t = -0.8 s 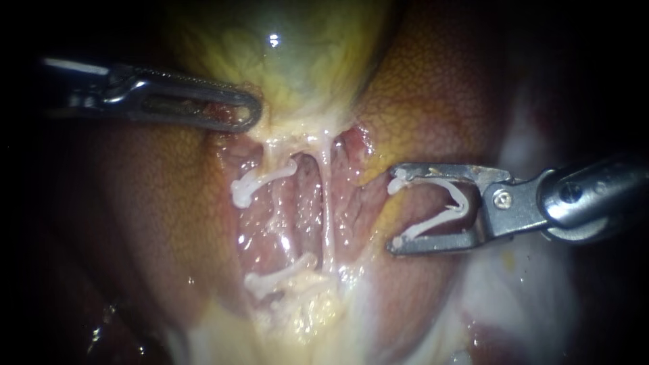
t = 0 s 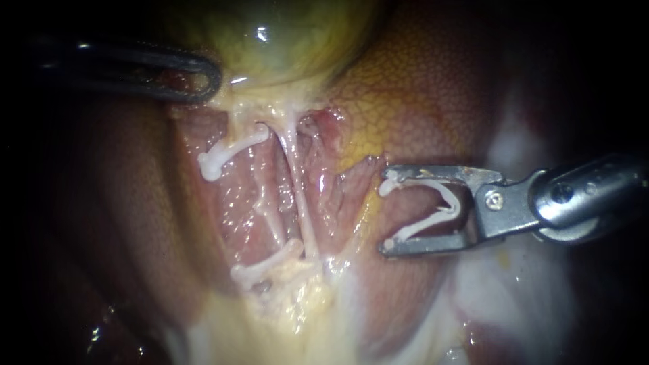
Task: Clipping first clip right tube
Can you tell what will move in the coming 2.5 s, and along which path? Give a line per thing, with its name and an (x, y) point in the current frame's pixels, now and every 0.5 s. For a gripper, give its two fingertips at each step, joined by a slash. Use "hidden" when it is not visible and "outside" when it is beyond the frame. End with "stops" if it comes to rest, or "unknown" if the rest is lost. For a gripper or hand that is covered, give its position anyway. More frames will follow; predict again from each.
white surgical clip: (420, 213) (372, 210) (332, 223) (321, 235) (313, 257) (305, 262)
right gripper: (383, 173)/(380, 250) (339, 179)/(328, 246) (302, 194)/(289, 260) (285, 212)/(284, 273) (272, 239)/(278, 294) (263, 259)/(266, 293)

